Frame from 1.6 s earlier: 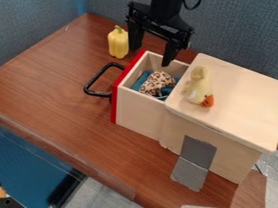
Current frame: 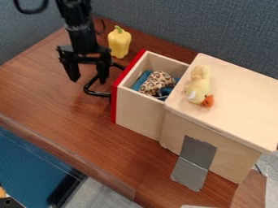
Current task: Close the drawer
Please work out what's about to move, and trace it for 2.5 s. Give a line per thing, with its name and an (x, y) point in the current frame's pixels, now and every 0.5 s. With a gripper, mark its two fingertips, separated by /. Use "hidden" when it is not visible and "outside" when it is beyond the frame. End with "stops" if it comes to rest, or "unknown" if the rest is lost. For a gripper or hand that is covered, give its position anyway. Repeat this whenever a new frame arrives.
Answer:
red-fronted wooden drawer: (145, 94) (151, 96) (159, 99) (172, 104) (185, 109) (196, 112)
black robot gripper: (75, 81)/(103, 84) (93, 88)/(108, 90) (107, 93)/(116, 94) (117, 93)/(129, 95) (127, 94)/(143, 96) (136, 94)/(153, 97)

